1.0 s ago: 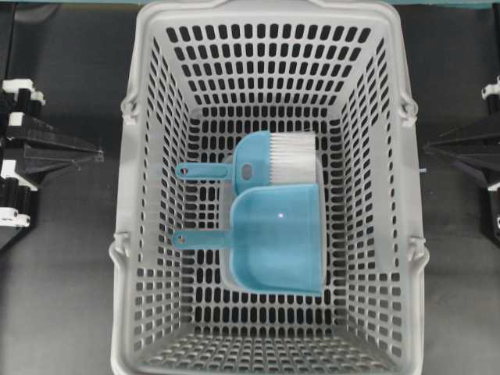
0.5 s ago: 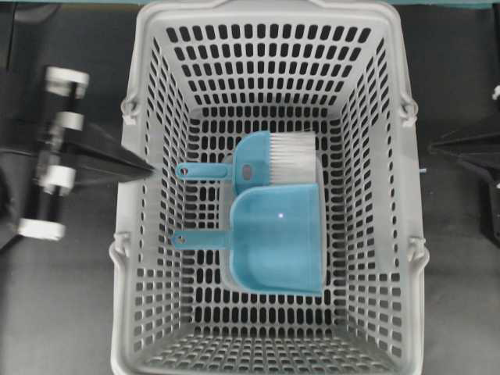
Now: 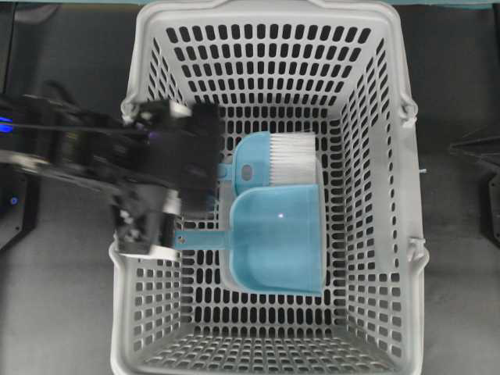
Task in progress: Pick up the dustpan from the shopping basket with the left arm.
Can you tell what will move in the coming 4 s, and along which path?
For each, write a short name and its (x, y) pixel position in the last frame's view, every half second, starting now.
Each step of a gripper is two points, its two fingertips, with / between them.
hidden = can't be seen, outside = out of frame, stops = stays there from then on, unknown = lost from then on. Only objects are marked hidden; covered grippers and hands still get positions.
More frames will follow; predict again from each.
blue plastic dustpan: (267, 239) (267, 239) (267, 239) (269, 241) (293, 185) (294, 168) (294, 173) (295, 181) (296, 186)
robot's left gripper: (214, 202)/(213, 209) (224, 205)/(217, 264) (214, 218)/(209, 268) (222, 227)/(221, 248) (236, 174)/(234, 202) (226, 160)/(224, 190) (227, 168)/(224, 196) (232, 175)/(230, 203) (231, 180)/(229, 208)

